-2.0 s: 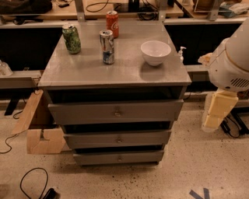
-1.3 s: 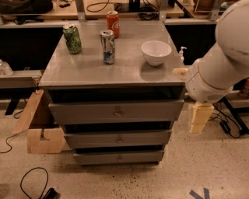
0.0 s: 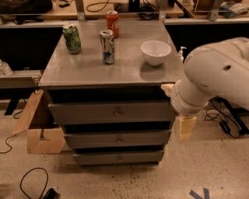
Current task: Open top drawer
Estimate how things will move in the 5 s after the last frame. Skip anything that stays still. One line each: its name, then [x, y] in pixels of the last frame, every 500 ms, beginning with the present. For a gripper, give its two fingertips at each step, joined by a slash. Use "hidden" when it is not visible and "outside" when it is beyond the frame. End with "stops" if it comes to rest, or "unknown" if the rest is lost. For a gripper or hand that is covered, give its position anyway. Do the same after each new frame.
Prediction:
gray wooden drawer with knob: [116, 106] [116, 106] [116, 106] [116, 106] [116, 106] [116, 106] [116, 106] [116, 110] [116, 119] stops
robot gripper with yellow fingers: [162, 86]/[184, 141] [159, 92]/[178, 143] [156, 95]/[174, 143] [153, 96]/[170, 141] [153, 97]/[168, 138] [155, 96]/[167, 133] [156, 96]/[164, 129] [160, 115]/[163, 128] [162, 123]/[165, 131] [163, 123]/[165, 130] [165, 126]/[167, 132]

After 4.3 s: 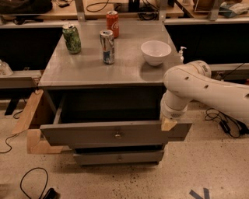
robot gripper with yellow fingers: [162, 123]/[164, 130] [164, 125]/[166, 131] [165, 127]/[168, 134] [165, 128]/[168, 134] [165, 128]/[168, 134] [164, 110]/[173, 145] [166, 102]/[176, 140] [165, 105]/[172, 130] [164, 108]/[167, 120] [163, 111]/[164, 114] [161, 115]/[162, 118]

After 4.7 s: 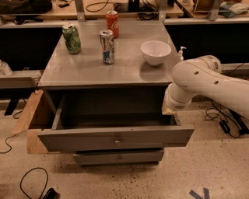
gray wooden drawer with knob: [116, 121] [116, 121] [116, 123] [116, 127] [116, 130] [116, 131] [116, 134] [116, 136] [116, 141] [116, 145] [116, 145]
robot gripper with yellow fingers: [163, 111]/[164, 114] [161, 117]/[162, 120] [162, 124]/[163, 127] [164, 132]/[166, 135] [166, 138]/[167, 141] [167, 140]/[168, 144] [167, 142]/[168, 146] [167, 142]/[168, 149] [168, 130]/[172, 160] [173, 113]/[180, 165] [188, 95]/[198, 151]

